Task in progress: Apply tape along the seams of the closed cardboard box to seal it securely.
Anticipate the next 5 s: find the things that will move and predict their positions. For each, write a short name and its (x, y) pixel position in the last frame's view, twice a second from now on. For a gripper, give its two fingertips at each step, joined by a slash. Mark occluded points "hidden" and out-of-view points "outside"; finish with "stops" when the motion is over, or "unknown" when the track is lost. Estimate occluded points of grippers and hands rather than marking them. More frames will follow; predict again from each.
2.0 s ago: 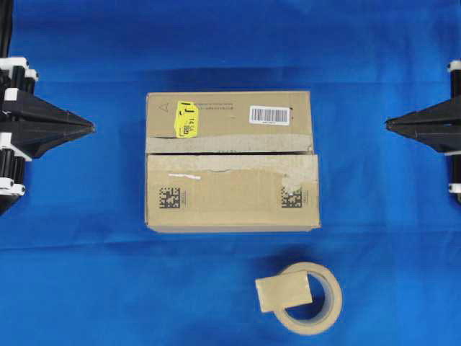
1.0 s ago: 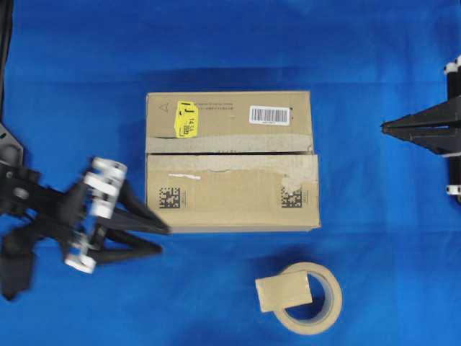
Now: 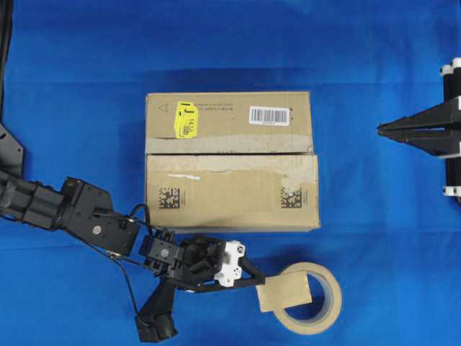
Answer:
strip of tan tape: (284, 291) (284, 292) (284, 292) (285, 289) (276, 249) (265, 183) (251, 157) (239, 156) (236, 152) stops
robot's left gripper: (265, 284)/(244, 287) (267, 297)/(254, 298) (264, 294)/(262, 294) (279, 290)/(277, 291) (273, 271)/(271, 272) (259, 171)/(258, 172) (239, 157)/(237, 159) (218, 162)/(216, 163) (214, 160)/(211, 161) stops
robot's right gripper: (393, 142)/(391, 124) (392, 142)/(390, 125) (393, 146)/(391, 128) (392, 148)/(390, 131) (390, 149)/(388, 132) (386, 151)/(384, 134) (380, 150)/(378, 133) (376, 152)/(374, 135) (373, 160)/(370, 130) (302, 169)/(299, 119) (257, 165)/(256, 116)

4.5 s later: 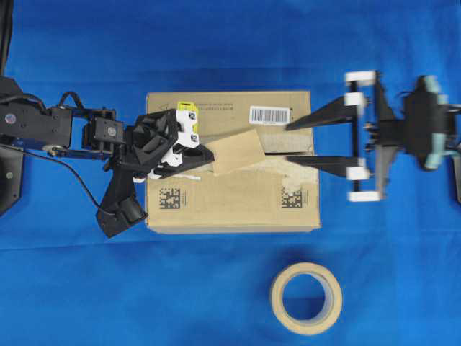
robot's left gripper: (213, 159)/(211, 161) (213, 159)/(211, 161) (213, 159)/(211, 161) (210, 161)/(208, 162) (207, 162)/(205, 163) (206, 158)/(203, 159) (219, 146)/(196, 161) (216, 150)/(192, 163) (216, 131)/(199, 154) (214, 124)/(207, 150) (229, 143)/(228, 147)
robot's right gripper: (300, 169)/(297, 119) (256, 165)/(255, 116) (243, 172)/(244, 128) (243, 172)/(245, 131) (243, 171)/(247, 131) (244, 171)/(248, 131) (245, 172)/(249, 132) (246, 172)/(250, 133) (251, 174)/(255, 134) (254, 141)/(257, 112) (239, 136)/(240, 122)

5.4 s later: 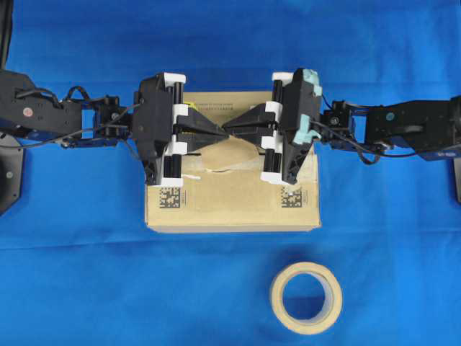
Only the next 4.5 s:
robot's left gripper: (227, 133)/(227, 136) (227, 154)/(227, 156) (207, 153)/(207, 156) (202, 145)/(202, 148) (222, 168)/(221, 171) (215, 172)/(215, 175) (199, 171)/(198, 174) (195, 159)/(195, 162) (128, 153)/(128, 157) (81, 156)/(81, 159)
robot's right gripper: (233, 140)/(235, 128) (236, 152)/(238, 140) (256, 157)/(258, 146) (261, 149)/(262, 136) (229, 158)/(230, 146) (237, 170)/(239, 158) (264, 175)/(266, 164) (283, 166)/(283, 152) (362, 159)/(360, 145) (385, 166)/(383, 153)

